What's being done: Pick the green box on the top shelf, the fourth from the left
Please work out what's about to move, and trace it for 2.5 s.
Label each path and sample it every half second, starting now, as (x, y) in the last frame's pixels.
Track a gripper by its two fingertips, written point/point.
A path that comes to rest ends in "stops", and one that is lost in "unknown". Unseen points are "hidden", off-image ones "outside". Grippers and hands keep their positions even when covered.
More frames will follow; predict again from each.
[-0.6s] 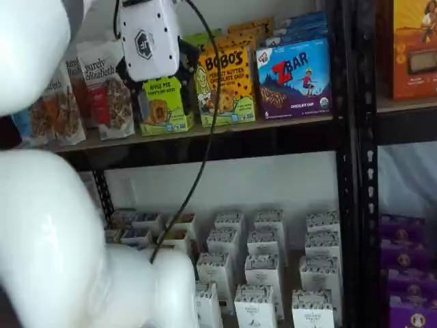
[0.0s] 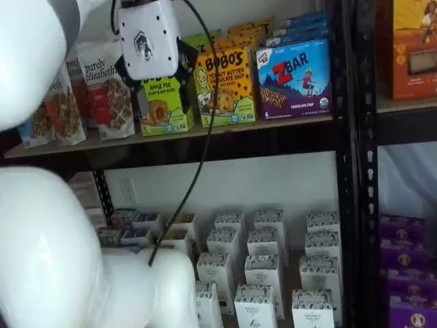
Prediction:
white gripper with black fingers: (142, 120)/(186, 113) (142, 115)/(184, 108) (142, 105)/(182, 99) (143, 97)/(180, 92) (143, 89)/(178, 84) (143, 85)/(177, 80)

